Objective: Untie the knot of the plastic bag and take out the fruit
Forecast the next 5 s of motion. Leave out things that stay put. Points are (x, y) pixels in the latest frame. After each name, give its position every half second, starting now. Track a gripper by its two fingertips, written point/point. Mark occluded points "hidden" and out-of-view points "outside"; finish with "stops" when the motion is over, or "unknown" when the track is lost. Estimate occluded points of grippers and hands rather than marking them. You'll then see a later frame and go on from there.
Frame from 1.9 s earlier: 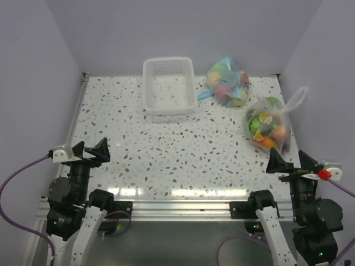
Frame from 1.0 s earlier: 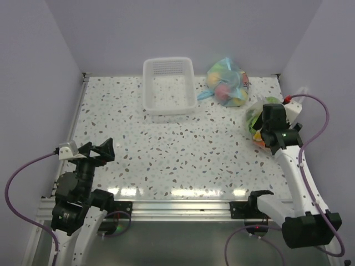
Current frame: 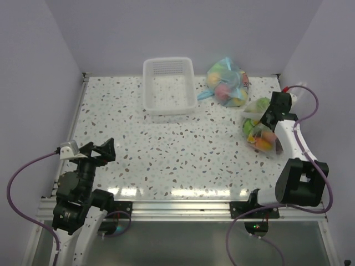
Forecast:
clear printed plastic bag: (264, 126) (212, 136) (187, 156) (173, 166) (175, 167) (177, 166) (179, 157) (179, 153) (180, 156) (179, 155) (182, 144)
small green striped watermelon: (250, 127) (199, 132) (188, 159) (181, 174) (181, 174) (180, 174) (178, 165) (175, 162) (175, 163) (174, 164) (178, 159)
green-yellow citrus fruit: hidden hidden hidden (162, 182) (162, 180) (161, 177) (159, 170) (157, 167) (156, 168) (154, 168) (157, 161)
red-orange mango: (262, 144) (207, 148) (201, 156) (198, 161) (200, 163) (201, 165) (199, 162) (197, 163) (197, 164) (195, 167) (199, 163)
robot's left gripper: (93, 141)/(112, 138) (98, 139)/(118, 137) (112, 135)/(131, 136) (138, 145)/(149, 148) (159, 153)/(170, 160) (165, 154)/(173, 160) (159, 145)/(159, 145) (150, 141)/(150, 141) (152, 143)/(152, 143) (151, 143)/(151, 143) (151, 132)/(151, 132)
robot's right gripper: (267, 122)/(267, 122) (217, 123)/(217, 123) (179, 140)/(179, 140) (180, 147)/(180, 147) (185, 146)/(185, 146) (185, 147)/(185, 147) (202, 139)/(202, 139) (205, 143)/(218, 138) (178, 134)/(189, 123) (193, 135)/(193, 135) (219, 119)/(219, 119)

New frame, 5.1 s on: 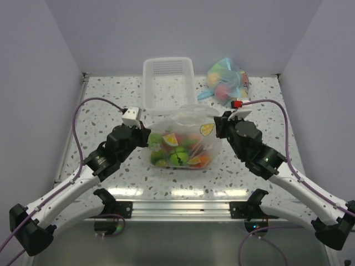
clear printed plastic bag: (184, 140) (179, 150) (179, 150) (179, 152) (180, 152) (180, 154) (181, 155) (182, 155) (184, 146) (191, 129) (189, 140)
small green striped watermelon: (179, 157) (173, 165) (171, 165) (171, 166) (173, 167) (176, 169) (178, 170) (179, 170) (181, 163) (191, 145) (194, 154)
green-yellow citrus fruit: (159, 158) (153, 163) (153, 164) (154, 165) (156, 166) (158, 166) (160, 167) (161, 167) (164, 159) (175, 136) (179, 145)
red-orange mango: (200, 161) (198, 165) (199, 165) (198, 166) (198, 167) (199, 168) (201, 170) (203, 170) (205, 163) (212, 144) hidden
robot's left gripper: (149, 129)/(149, 129) (141, 133)/(160, 135) (161, 137)/(181, 143) (158, 138)/(177, 142) (142, 137)/(153, 136) (130, 146)/(135, 145) (144, 133)/(162, 132) (166, 139)/(180, 139) (166, 104)/(166, 104) (157, 125)/(157, 125) (159, 149)/(159, 149)
robot's right gripper: (216, 117)/(216, 117) (201, 129)/(201, 129) (201, 131)/(201, 131) (203, 134)/(203, 134) (208, 139)/(208, 139) (229, 155)/(229, 155) (222, 153)/(222, 153) (221, 149)/(221, 149) (219, 126)/(219, 126) (216, 129)/(216, 129) (208, 139)/(228, 134)

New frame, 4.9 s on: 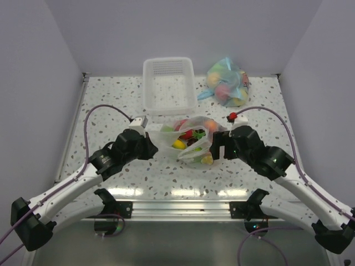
clear printed plastic bag: (190, 140) (189, 143) (189, 146) (190, 145) (192, 145) (192, 145) (189, 143) (188, 142) (189, 143) (187, 145) (187, 147)
robot's left gripper: (157, 149)/(157, 149) (160, 150)/(160, 150) (150, 156)/(150, 156) (139, 144)/(157, 146) (153, 129)/(171, 142) (165, 127)/(181, 141) (137, 121)/(150, 124) (128, 121)/(148, 123) (157, 126)/(170, 132) (181, 160)/(190, 168) (173, 179)/(185, 191)
robot's right gripper: (211, 148)/(229, 145) (194, 138)/(213, 131) (230, 149)/(236, 150) (225, 148)/(225, 148) (223, 145)/(223, 145) (222, 146)/(222, 146) (224, 146)/(224, 146) (223, 147)/(223, 147) (223, 146)/(223, 146) (221, 147)/(221, 147) (220, 152)/(220, 152)

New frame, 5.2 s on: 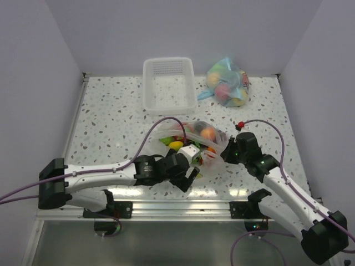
small green striped watermelon: (194, 156) (193, 157) (192, 157) (192, 157) (189, 157) (183, 130) (175, 96) (163, 93) (168, 88) (174, 88) (177, 90)
robot's left gripper: (176, 170)/(191, 183) (179, 150)/(192, 154) (183, 147)/(195, 151) (188, 143)/(192, 144) (189, 146)/(189, 146) (193, 139)/(193, 139) (170, 71)/(170, 71) (160, 77)/(160, 77) (151, 84)/(168, 84) (162, 94)/(182, 101) (179, 140)/(195, 154)

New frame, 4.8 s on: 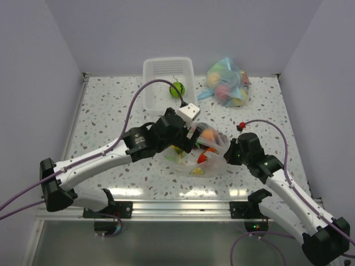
green-yellow citrus fruit: (176, 147) hidden hidden hidden hidden hidden hidden (183, 113) hidden (160, 100) (158, 99)
robot's left gripper: (177, 126)/(195, 140) (177, 143)/(190, 157) (169, 139)/(181, 153) (168, 146)/(180, 159) (171, 140)/(185, 150) (176, 143)/(185, 150) (181, 143)/(189, 152) (170, 98)/(182, 103) (158, 91)/(169, 92) (154, 93)/(172, 96) (179, 134)/(195, 144)

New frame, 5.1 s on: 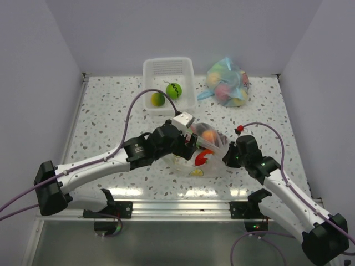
red-orange mango: (204, 157) (206, 157) (207, 157) hidden hidden (190, 135) (184, 92) (181, 97) stops
robot's left gripper: (180, 138)/(196, 148) (192, 156)/(205, 166) (199, 154)/(212, 164) (199, 155)/(211, 165) (188, 154)/(198, 161) (187, 150)/(196, 159) (179, 101)/(191, 105) (176, 91)/(188, 93) (168, 94)/(185, 99) (176, 113)/(195, 119) (179, 147)/(195, 149)

